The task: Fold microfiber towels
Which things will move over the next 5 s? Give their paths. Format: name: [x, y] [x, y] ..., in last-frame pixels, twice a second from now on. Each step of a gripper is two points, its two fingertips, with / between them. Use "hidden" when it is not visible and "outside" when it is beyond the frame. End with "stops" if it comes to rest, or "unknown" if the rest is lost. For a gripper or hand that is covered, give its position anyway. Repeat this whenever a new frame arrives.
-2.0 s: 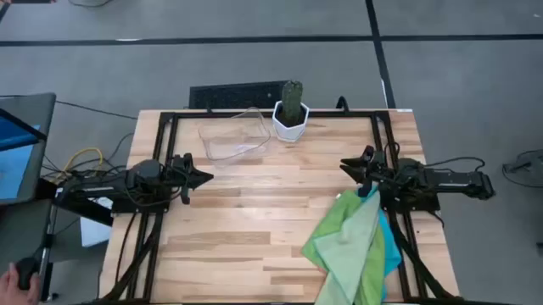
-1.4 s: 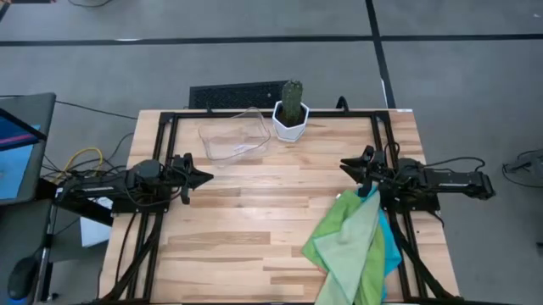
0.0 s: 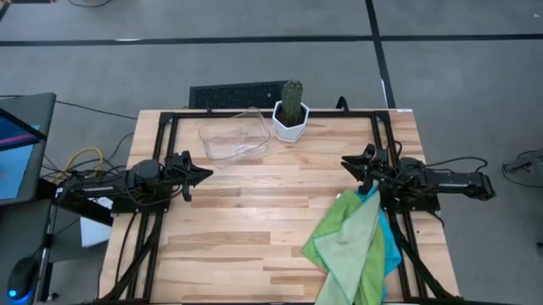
robot's left gripper: [214, 172]/[214, 173] [213, 170]/[213, 171] [212, 166]/[212, 166] [211, 161]/[211, 161] [205, 157]/[203, 162] [204, 157]/[199, 164] [222, 166]/[218, 176] [234, 178]/[231, 188] stops
robot's right gripper: [341, 163]/[342, 157] [341, 163]/[342, 158] [341, 163]/[342, 158] [354, 153]/[354, 147] [343, 166]/[346, 156] [348, 197]/[349, 187] [351, 197]/[353, 187] [371, 206]/[373, 192] [367, 208]/[367, 197] [361, 215]/[360, 202] [358, 221]/[355, 207]

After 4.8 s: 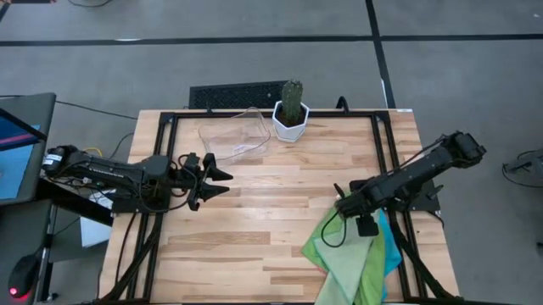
pale green microfiber towel: [345, 252] [345, 252] [345, 252] [345, 252] [345, 252] [345, 252] [345, 252] [339, 252] [328, 256] [317, 259] [313, 259]
robot's left gripper: [234, 178]/[230, 188] [234, 178]/[230, 189] [234, 178]/[230, 189] [234, 178]/[230, 189] [234, 178]/[231, 188] [234, 178]/[230, 188] [235, 178]/[232, 189] [247, 186]/[245, 196] [263, 196]/[260, 208] [280, 206]/[275, 220] [281, 219]/[272, 232]
robot's right gripper: [361, 221]/[358, 208] [355, 222]/[352, 208] [356, 221]/[354, 210] [350, 223]/[349, 217] [351, 227]/[348, 216] [350, 227]/[349, 221] [345, 227]/[345, 227] [322, 209]/[322, 209] [302, 212]/[302, 211] [290, 221]/[290, 220] [289, 222]/[289, 221]

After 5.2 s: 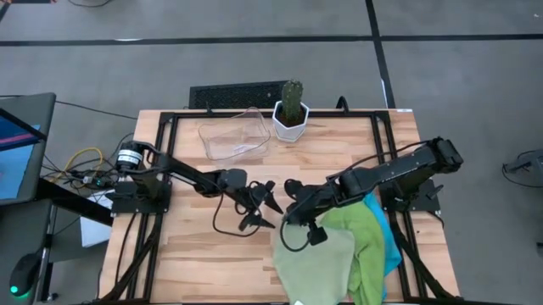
pale green microfiber towel: [313, 259] [312, 259] [311, 258] [311, 258] [311, 258] [311, 258] [311, 258] [311, 258] [302, 256] [299, 253] [296, 251]
robot's left gripper: [283, 213]/[276, 227] [286, 216]/[276, 229] [283, 224]/[273, 237] [281, 225]/[271, 238] [279, 223]/[271, 235] [279, 219]/[275, 228] [278, 221]/[274, 227] [273, 225]/[273, 225] [241, 248]/[241, 248] [234, 246]/[234, 246] [235, 242]/[235, 242]
robot's right gripper: [287, 225]/[286, 224] [284, 224]/[284, 223] [284, 221]/[284, 220] [284, 221]/[284, 220] [284, 222]/[284, 221] [284, 222]/[284, 221] [284, 222]/[284, 221] [284, 222]/[284, 220] [286, 220]/[284, 214] [294, 196]/[291, 185] [298, 199]/[294, 190]

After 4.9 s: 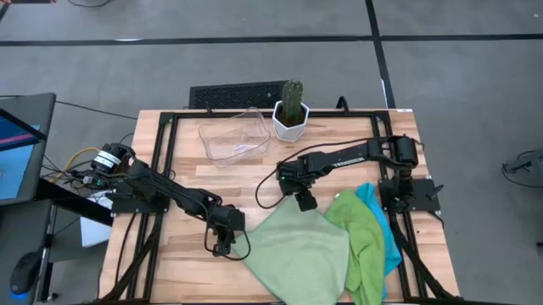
pale green microfiber towel: [296, 251] [296, 251] [291, 242] [279, 226] [271, 225] [269, 237] [255, 235] [259, 247] [264, 237] [269, 227] [270, 227]
robot's left gripper: [234, 242]/[234, 242] [235, 241]/[235, 241] [230, 231]/[230, 231] [223, 204]/[223, 204] [217, 205]/[217, 205] [211, 230]/[211, 230] [210, 227]/[210, 227] [205, 233]/[205, 233] [214, 207]/[214, 207] [214, 196]/[214, 196] [222, 203]/[222, 203]
robot's right gripper: [298, 199]/[295, 189] [296, 197]/[295, 194] [297, 179]/[297, 178] [307, 167]/[307, 166] [311, 183]/[311, 183] [317, 213]/[317, 212] [308, 230]/[308, 229] [308, 236]/[308, 235] [302, 191]/[303, 190] [309, 174]/[309, 173] [308, 188]/[308, 187]

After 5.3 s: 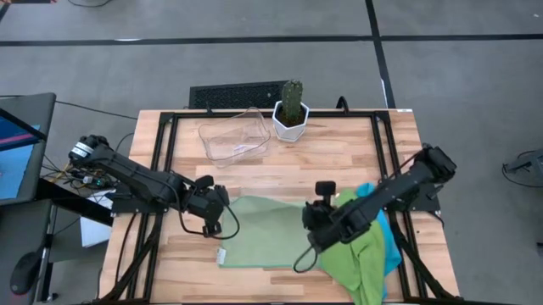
robot's left gripper: [223, 210]/[223, 210] [225, 222]/[225, 222] [227, 228]/[227, 228] [227, 234]/[227, 234] [227, 238]/[227, 238] [228, 241]/[228, 245] [228, 241]/[228, 247] [240, 226]/[241, 233] [248, 216]/[248, 222] [240, 213]/[241, 218] [235, 213]/[235, 213]
robot's right gripper: [310, 207]/[310, 206] [310, 227]/[310, 226] [310, 236]/[311, 234] [311, 243]/[311, 241] [313, 250]/[313, 247] [314, 253]/[314, 249] [316, 264]/[315, 256] [306, 245]/[306, 238] [292, 224]/[292, 218] [298, 210]/[298, 209] [297, 210]/[297, 210]

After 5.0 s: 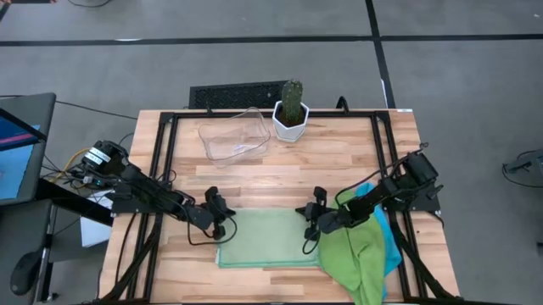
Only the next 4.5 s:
robot's left gripper: [235, 213]/[235, 213] [234, 213]/[234, 213] [234, 212]/[234, 212] [235, 212]/[235, 212] [233, 209]/[233, 209] [232, 210]/[232, 210] [228, 203]/[228, 203] [233, 215]/[233, 215] stops
robot's right gripper: [297, 210]/[297, 210] [289, 206]/[289, 206] [281, 211]/[281, 210] [283, 209]/[283, 209] [283, 209]/[283, 209] [283, 209]/[283, 208] [282, 208]/[283, 208] [282, 208]/[282, 207] [292, 203]/[292, 203] [301, 209]/[301, 209]

